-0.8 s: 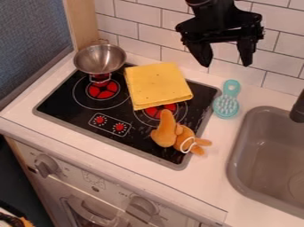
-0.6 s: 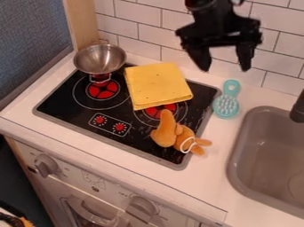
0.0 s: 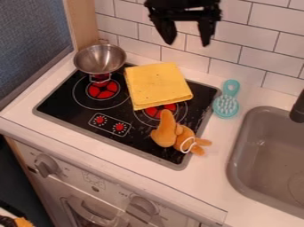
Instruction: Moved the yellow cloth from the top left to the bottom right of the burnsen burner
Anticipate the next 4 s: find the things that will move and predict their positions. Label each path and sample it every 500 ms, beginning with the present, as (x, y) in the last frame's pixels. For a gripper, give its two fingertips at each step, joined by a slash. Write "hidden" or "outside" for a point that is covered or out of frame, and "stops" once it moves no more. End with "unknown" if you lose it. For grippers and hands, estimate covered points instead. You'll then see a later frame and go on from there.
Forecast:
yellow cloth: (157, 85) (157, 85) (157, 85) (157, 85) (157, 85) (154, 100) (145, 120) (142, 127) (141, 128)
orange plush toy: (176, 135) (176, 135) (176, 135) (176, 135) (176, 135) (176, 135) (176, 140) (192, 161) (193, 164)
black robot gripper: (170, 44)/(206, 45) (158, 51)/(191, 56) (148, 65)/(178, 71) (141, 85)/(169, 89) (141, 87)/(169, 91) (139, 101)/(168, 105) (130, 123)/(161, 124) (125, 131)/(158, 136) (125, 106)/(161, 111)

